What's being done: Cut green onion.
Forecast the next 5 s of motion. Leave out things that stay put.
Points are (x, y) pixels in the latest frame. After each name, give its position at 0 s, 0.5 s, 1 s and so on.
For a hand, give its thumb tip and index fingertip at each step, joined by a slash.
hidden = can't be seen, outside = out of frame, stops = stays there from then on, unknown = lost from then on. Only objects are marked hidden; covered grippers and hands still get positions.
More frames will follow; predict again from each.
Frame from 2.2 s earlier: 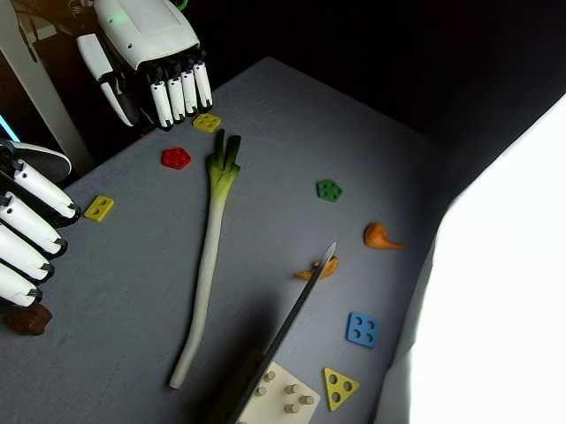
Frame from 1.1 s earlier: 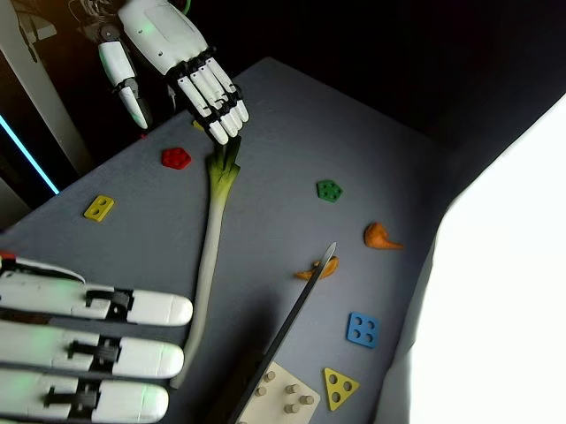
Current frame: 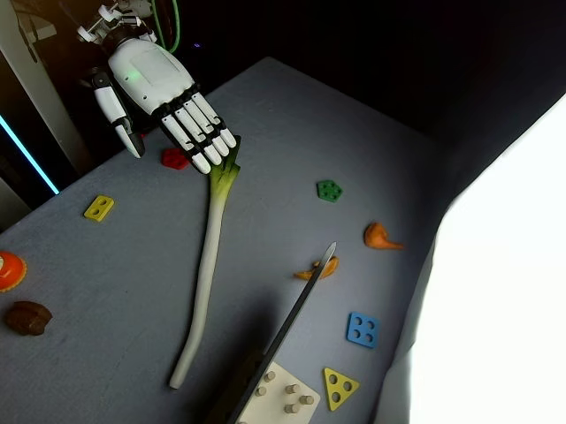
kitchen knife: (270, 357) (270, 357) (270, 357) (270, 357) (270, 357) (270, 357) (270, 357) (270, 364) (270, 370) (261, 363) (245, 349)
right robot hand: (139, 156)/(207, 172) (141, 166)/(210, 179) (142, 167)/(209, 181) (143, 169)/(209, 182) (143, 170)/(209, 184) (144, 173)/(209, 187) (149, 177)/(211, 190) (149, 178)/(212, 191) (149, 179)/(212, 192) stops

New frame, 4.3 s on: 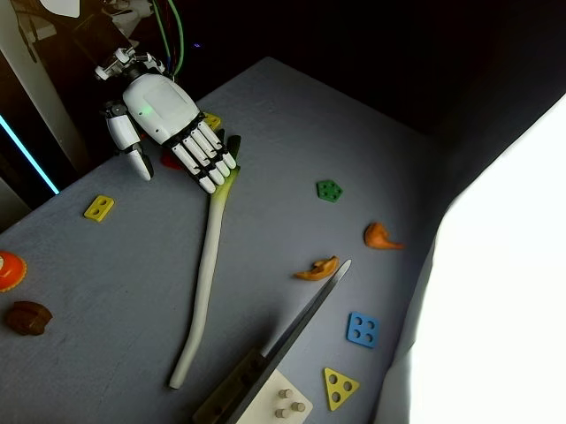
kitchen knife: (268, 369) (251, 355) (234, 340) (219, 326) (210, 313) (202, 299) (194, 294) (190, 295) (179, 310) (169, 321) (179, 332)
left robot hand: outside outside outside (141, 418)/(190, 419) (140, 385)/(189, 396) (138, 353)/(188, 373) (133, 337)/(184, 361) (126, 338)/(177, 362) (108, 358)/(159, 383) (93, 372)/(149, 395) (75, 413)/(141, 422)

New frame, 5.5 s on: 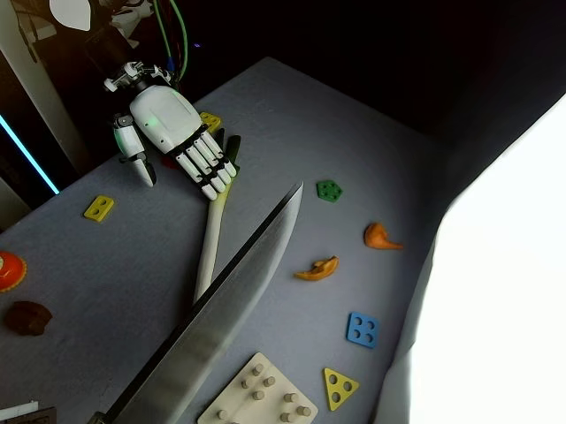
kitchen knife: (193, 355) (229, 359) (265, 362) (279, 363) (268, 361) (268, 363) (270, 367) (271, 367) (271, 367) (275, 368) (282, 371)
right robot hand: (152, 185)/(214, 199) (151, 187)/(213, 202) (149, 188)/(212, 205) (157, 187)/(222, 205) (157, 186)/(224, 211) (159, 184)/(226, 216) (161, 183)/(228, 218) (161, 180)/(229, 216) stops

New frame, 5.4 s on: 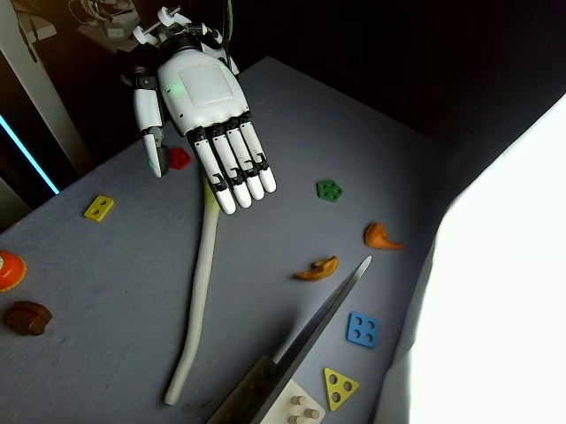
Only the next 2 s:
left robot hand: outside outside (156, 387)/(168, 422) (59, 297)/(86, 385) (29, 265)/(26, 342)
right robot hand: (160, 177)/(232, 213) (160, 177)/(232, 213) (157, 177)/(227, 213) (153, 176)/(213, 204) (138, 165)/(191, 176)

